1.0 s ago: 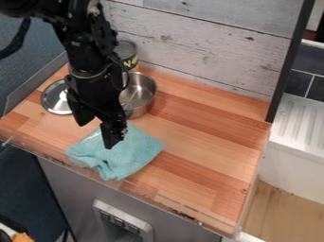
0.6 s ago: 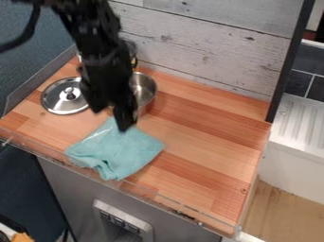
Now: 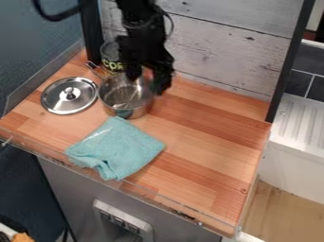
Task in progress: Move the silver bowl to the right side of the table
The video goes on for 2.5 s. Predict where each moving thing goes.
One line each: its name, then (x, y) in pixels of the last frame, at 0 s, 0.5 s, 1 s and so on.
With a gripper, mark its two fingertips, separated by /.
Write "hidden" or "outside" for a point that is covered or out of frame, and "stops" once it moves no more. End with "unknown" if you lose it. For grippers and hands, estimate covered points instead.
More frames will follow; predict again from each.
silver bowl with wire handle: (127, 95) (127, 95) (127, 95) (132, 93) (164, 98) (190, 132)
corn can: (120, 60) (120, 60) (120, 60) (125, 59) (145, 66) (160, 71)
black robot gripper: (132, 80)/(159, 95) (135, 100)/(161, 114) (140, 106)/(152, 114) (149, 102)/(156, 108) (184, 106)/(190, 112) (212, 140)/(219, 149)

